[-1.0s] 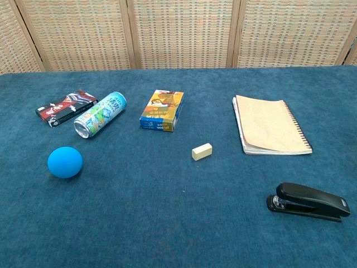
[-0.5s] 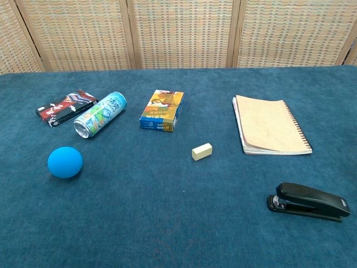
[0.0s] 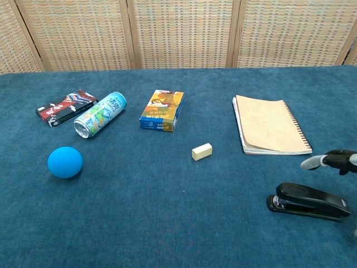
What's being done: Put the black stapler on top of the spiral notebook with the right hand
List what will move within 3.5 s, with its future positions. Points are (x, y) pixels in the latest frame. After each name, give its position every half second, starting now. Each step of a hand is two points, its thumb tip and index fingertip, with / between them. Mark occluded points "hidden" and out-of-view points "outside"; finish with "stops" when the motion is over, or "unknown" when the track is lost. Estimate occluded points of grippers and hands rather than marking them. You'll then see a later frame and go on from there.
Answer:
black stapler: (308, 202) (303, 198) (286, 161) (260, 100) (253, 107) (258, 106) (263, 111) (265, 112)
right robot hand: (355, 233)/(302, 165) (318, 209)/(303, 185) (300, 171)/(289, 147) (271, 111)/(264, 90) (262, 116)/(260, 98) (266, 115)/(265, 98) (272, 128)/(262, 100) (287, 119)/(272, 78)

